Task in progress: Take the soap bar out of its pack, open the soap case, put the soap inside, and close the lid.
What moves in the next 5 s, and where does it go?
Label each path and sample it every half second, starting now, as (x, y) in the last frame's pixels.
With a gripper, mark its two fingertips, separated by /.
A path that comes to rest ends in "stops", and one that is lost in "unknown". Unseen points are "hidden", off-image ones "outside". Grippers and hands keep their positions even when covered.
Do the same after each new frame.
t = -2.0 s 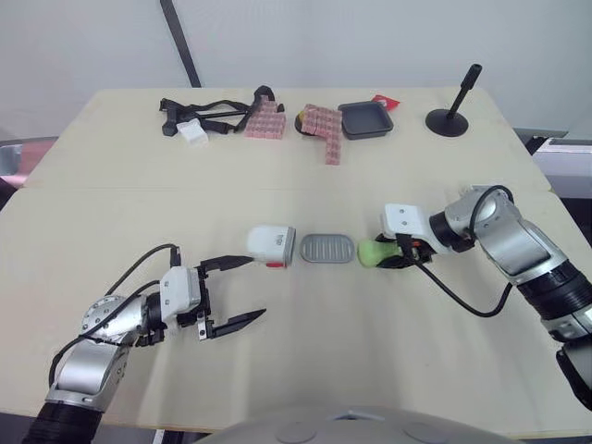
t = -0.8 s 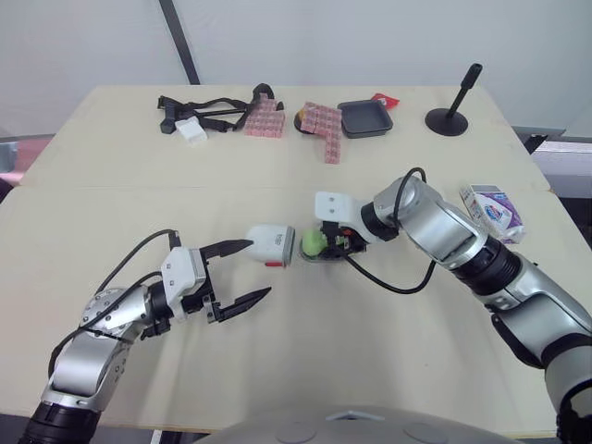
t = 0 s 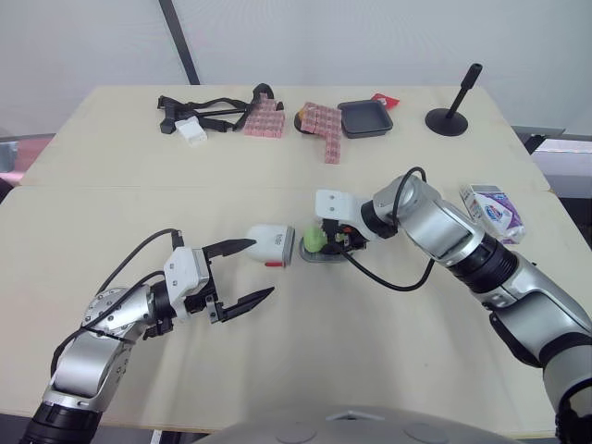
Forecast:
left gripper: (257, 241)/(275, 288) (257, 238)/(274, 284) (256, 235)/(274, 280) (251, 223)/(264, 266) (262, 220)/(262, 265) (265, 218)/(260, 261) (269, 222)/(263, 263) (271, 222)/(266, 263) (273, 224)/(267, 265) (274, 226)/(268, 268) (276, 232)/(268, 274)
right gripper: (319, 230)/(319, 254) (326, 224)/(323, 256) (333, 217)/(327, 258) (369, 253)/(359, 292) (384, 254)/(369, 296) (391, 268)/(374, 309) stops

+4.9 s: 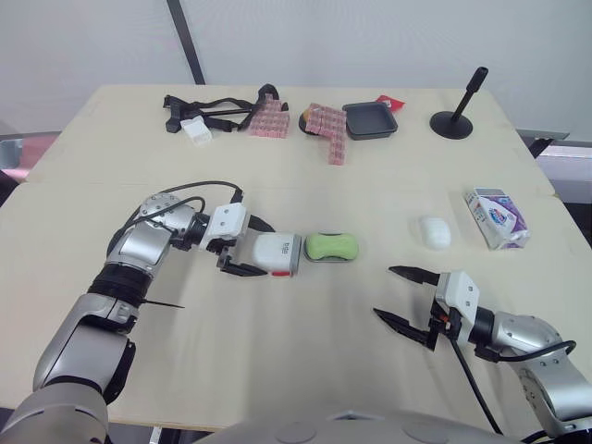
green soap bar: (332, 246) (332, 246) (332, 246) (329, 246) (329, 246) (329, 246) (332, 246) (332, 246) (339, 249) (356, 257) (353, 267)
grey ribbed soap tray: (331, 248) (331, 248) (331, 248) (328, 248) (328, 248) (328, 248) (331, 248) (332, 248) (337, 251) (354, 258) (351, 269)
white soap case with red latch: (277, 253) (277, 254) (277, 254) (273, 262) (279, 277) (279, 275) (280, 276) (280, 276) (282, 274) (289, 268) (294, 265)
left gripper: (276, 232)/(268, 274) (276, 233)/(269, 275) (277, 234)/(271, 273) (273, 241)/(266, 282) (279, 253)/(274, 298) (278, 252)/(274, 296) (280, 253)/(276, 296) (280, 253)/(276, 298) (282, 252)/(278, 296) (287, 246)/(284, 289) (292, 244)/(290, 287)
right gripper: (388, 268)/(373, 309) (390, 266)/(373, 304) (390, 268)/(374, 307) (378, 238)/(367, 282) (340, 218)/(336, 260) (327, 222)/(325, 261) (323, 230)/(323, 268) (323, 234)/(323, 268) (329, 238)/(330, 267) (348, 243)/(350, 274) (344, 253)/(346, 287)

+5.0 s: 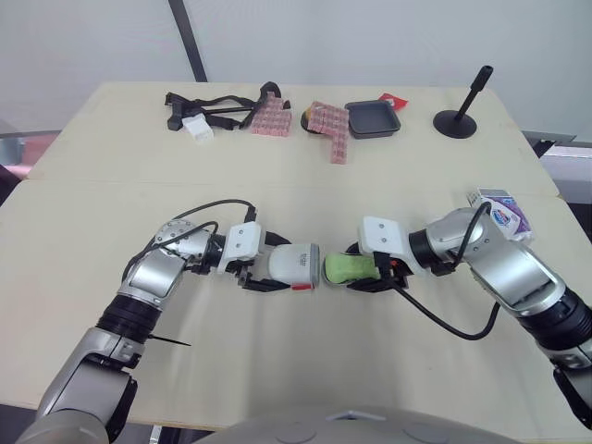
green soap bar: (353, 267) (339, 262) (336, 260) (333, 258) (328, 258) (313, 260) stops
grey ribbed soap tray: (351, 269) (337, 264) (334, 262) (332, 260) (327, 259) (314, 261) stops
white soap case with red latch: (294, 265) (299, 263) (301, 262) stops
left gripper: (292, 244)/(290, 287) (297, 241)/(296, 284) (300, 241)/(299, 284) stops
right gripper: (344, 253)/(346, 287) (334, 248)/(336, 280) (332, 246)/(334, 279) (331, 243)/(332, 278) (330, 241)/(332, 278) (338, 241)/(341, 278) (361, 250)/(362, 262) (350, 260)/(350, 265) (350, 262)/(350, 265) (359, 259)/(359, 262) (368, 258)/(366, 263)

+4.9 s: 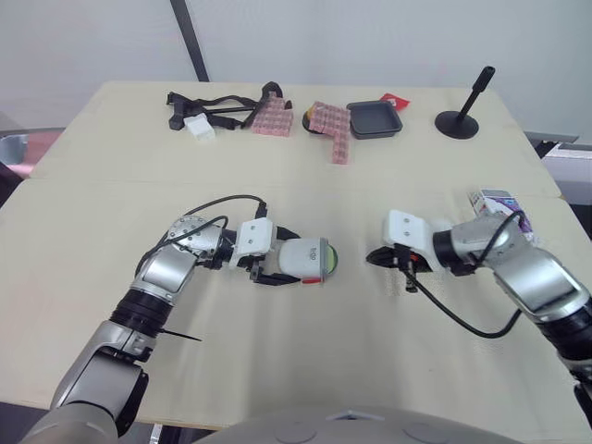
green soap bar: (310, 258) (315, 256) (323, 254) (333, 250) (335, 248) (336, 246) (336, 245) (337, 245) (349, 245) (363, 244) (368, 239)
grey ribbed soap tray: (311, 259) (315, 257) (325, 255) (335, 251) (338, 249) (339, 247) (340, 246) (341, 246) (351, 245) (362, 243) (366, 238)
white soap case with red latch: (302, 259) (307, 257) (315, 255) (325, 252) (327, 250) (328, 248) (329, 247) (330, 247) (342, 247) (356, 247) (361, 241)
left gripper: (301, 238)/(301, 280) (306, 235)/(305, 278) (315, 233)/(314, 277) (325, 230)/(324, 275) (327, 227)/(326, 273) (328, 225)/(327, 270) (328, 224)/(328, 269) (329, 222)/(329, 269) (331, 220)/(333, 265) (333, 218)/(338, 261) (345, 219)/(351, 263)
right gripper: (366, 257)/(366, 260) (372, 263)/(366, 275) (370, 278)/(362, 287) (350, 265)/(344, 270) (340, 261)/(331, 258) (337, 259)/(327, 254) (337, 258)/(328, 252) (338, 258)/(330, 252) (350, 252)/(344, 254) (365, 244)/(361, 258) (367, 234)/(366, 257)

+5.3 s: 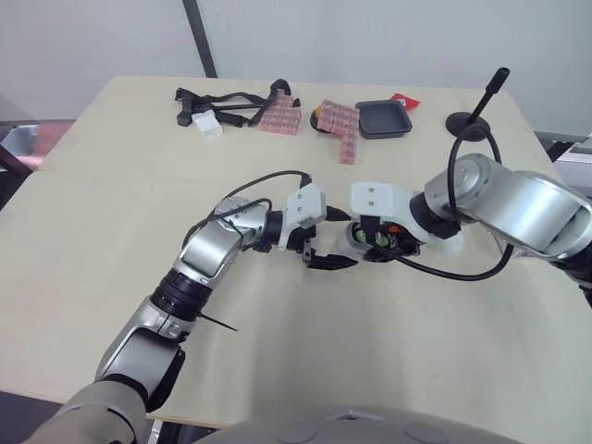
green soap bar: (365, 240) (365, 241) (364, 242) (364, 243) (360, 245) (352, 248) (344, 252) (339, 254) (336, 256) (331, 260) (328, 263)
grey ribbed soap tray: (364, 238) (363, 239) (362, 240) (362, 241) (359, 243) (351, 245) (343, 248) (338, 250) (335, 251) (330, 256) (327, 258)
white soap case with red latch: (359, 241) (359, 243) (358, 244) (357, 246) (355, 248) (348, 252) (342, 256) (337, 258) (334, 260) (329, 264) (327, 265)
white soap case lid: (448, 239) (448, 239) (448, 239) (448, 239) (447, 238) (444, 236) (442, 234) stops
left gripper: (352, 218)/(358, 263) (355, 219)/(361, 264) (356, 224)/(362, 262) (353, 230)/(359, 259) (350, 232)/(357, 261) (343, 236)/(349, 265) (336, 239)/(342, 269) (330, 241)/(337, 271) (327, 243)/(334, 273) (323, 248)/(329, 277) (320, 250)/(326, 280)
right gripper: (364, 235)/(363, 258) (363, 236)/(361, 259) (362, 238)/(360, 260) (362, 239)/(360, 261) (362, 240)/(359, 264) (363, 243)/(356, 273) (365, 245)/(354, 282) (368, 250)/(355, 291) (372, 253)/(359, 294) (374, 248)/(359, 289) (374, 244)/(358, 285)

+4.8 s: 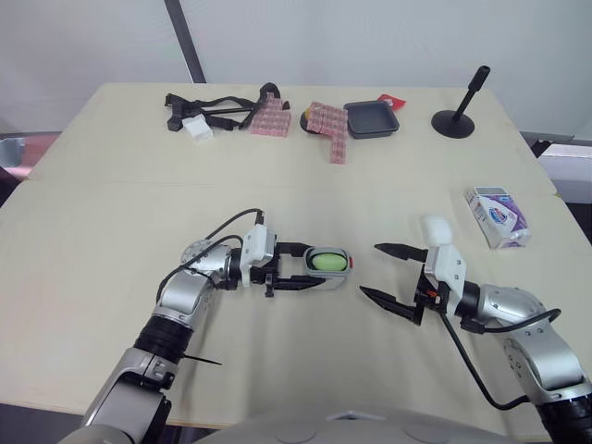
right gripper: (374, 245)/(359, 287) (393, 245)/(373, 282) (477, 263)/(440, 286) (504, 288)/(463, 304) (487, 259)/(450, 272) (471, 230)/(436, 240) (461, 229)/(430, 234) (453, 234)/(425, 234) (445, 236)/(424, 236) (436, 235)/(426, 236) (427, 235)/(417, 237)

